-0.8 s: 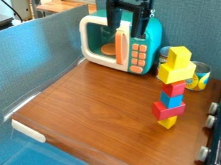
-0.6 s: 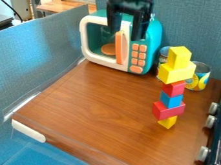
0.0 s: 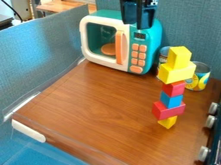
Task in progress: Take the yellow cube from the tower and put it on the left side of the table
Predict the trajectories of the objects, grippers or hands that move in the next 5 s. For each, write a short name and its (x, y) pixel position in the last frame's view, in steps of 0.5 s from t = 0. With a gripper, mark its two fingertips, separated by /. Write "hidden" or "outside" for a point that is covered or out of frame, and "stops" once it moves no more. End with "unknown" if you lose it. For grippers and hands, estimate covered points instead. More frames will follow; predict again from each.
yellow cube: (179, 58) (179, 58) (179, 58) (179, 58) (179, 57) (175, 53) (162, 35) (129, 48) (121, 73) (113, 98) (113, 106)
black robot gripper: (129, 23)/(144, 29) (152, 37)/(163, 46) (166, 45)/(175, 57) (165, 46)/(178, 58) (168, 51)/(181, 62) (168, 51)/(180, 59) (155, 33)/(168, 41) (121, 46)/(135, 53) (113, 70)/(126, 78) (106, 95)/(117, 103) (103, 101)/(117, 111)

